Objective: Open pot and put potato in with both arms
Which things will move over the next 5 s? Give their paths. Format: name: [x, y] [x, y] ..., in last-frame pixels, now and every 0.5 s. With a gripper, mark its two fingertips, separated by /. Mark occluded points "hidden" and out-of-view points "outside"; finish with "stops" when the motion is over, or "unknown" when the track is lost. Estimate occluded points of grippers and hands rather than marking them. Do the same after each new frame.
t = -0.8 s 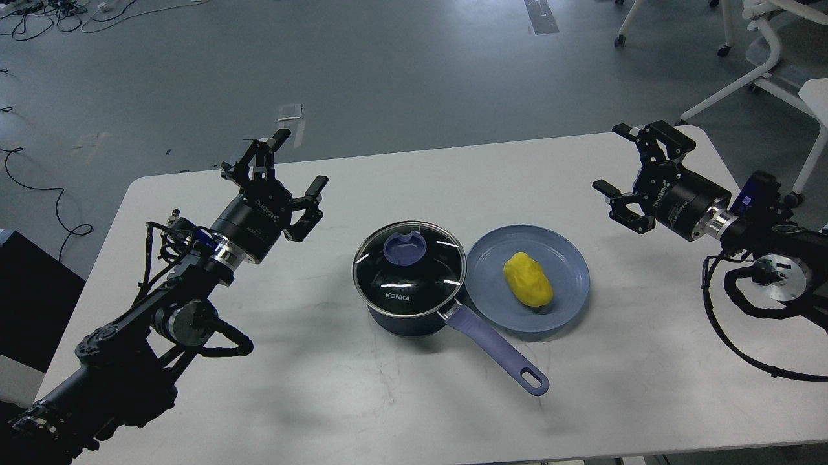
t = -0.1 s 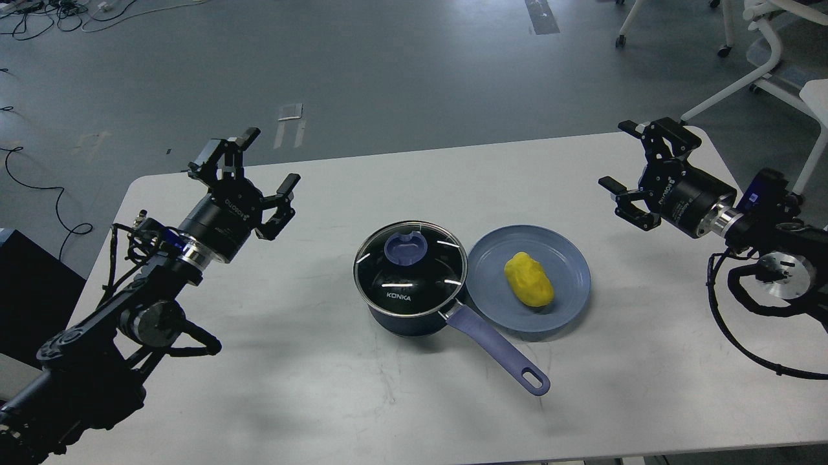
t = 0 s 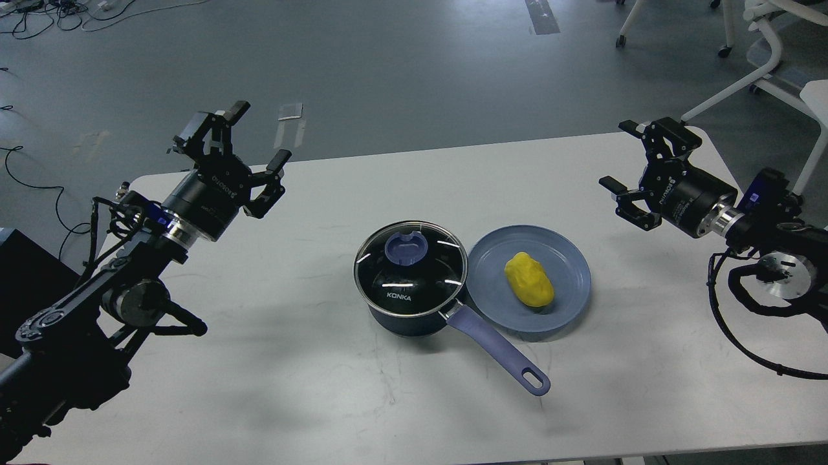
glass lid with blue knob: [409, 269] [409, 269] [409, 269] [409, 269] [411, 267] [377, 246] [281, 248] [228, 297] [225, 312] stops
robot's left gripper: [239, 94]/[281, 139] [396, 159]/[377, 166] [430, 240]/[397, 205] [435, 262]/[404, 226] [434, 255]/[423, 242] [428, 228]/[418, 217] [281, 230]/[269, 220] [236, 279]/[223, 271] [238, 304]/[201, 285] [227, 191]/[188, 187] [249, 85]/[274, 134]
robot's right gripper: [626, 123]/[605, 174] [627, 124]/[606, 176] [627, 125]/[607, 176] [629, 124]/[609, 176] [629, 125]/[609, 176] [625, 126]/[605, 178] [626, 126]/[605, 177] [623, 127]/[603, 179] [624, 127]/[604, 179] [625, 119]/[604, 171] [608, 124]/[599, 174]

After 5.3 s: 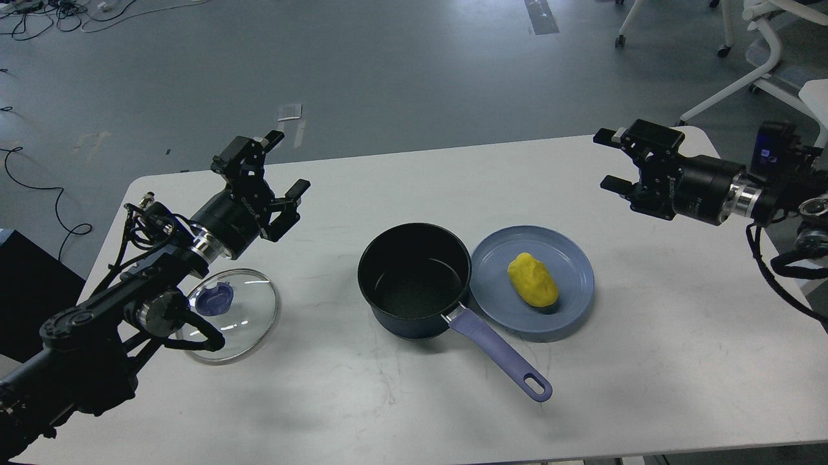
yellow potato: [533, 280] [533, 280] [533, 280] [533, 280] [532, 277] [504, 207] [440, 217] [422, 255] [403, 275] [410, 287] [410, 287]
robot's left gripper: [273, 128]/[300, 173] [266, 113]/[299, 158] [268, 109]/[301, 155] [269, 107]/[302, 153] [269, 107]/[302, 153] [269, 106]/[303, 152] [271, 102]/[305, 149] [272, 103]/[307, 149] [272, 101]/[306, 147] [274, 105]/[309, 151] [285, 121]/[319, 165]
robot's right gripper: [601, 133]/[604, 178] [576, 221]/[613, 209] [546, 274]/[576, 242] [506, 291]/[535, 260] [523, 280]/[530, 272] [498, 199]/[506, 192] [403, 229]/[416, 224] [396, 257]/[432, 243] [442, 164]/[481, 164] [581, 59]/[585, 107] [627, 117]/[605, 170]

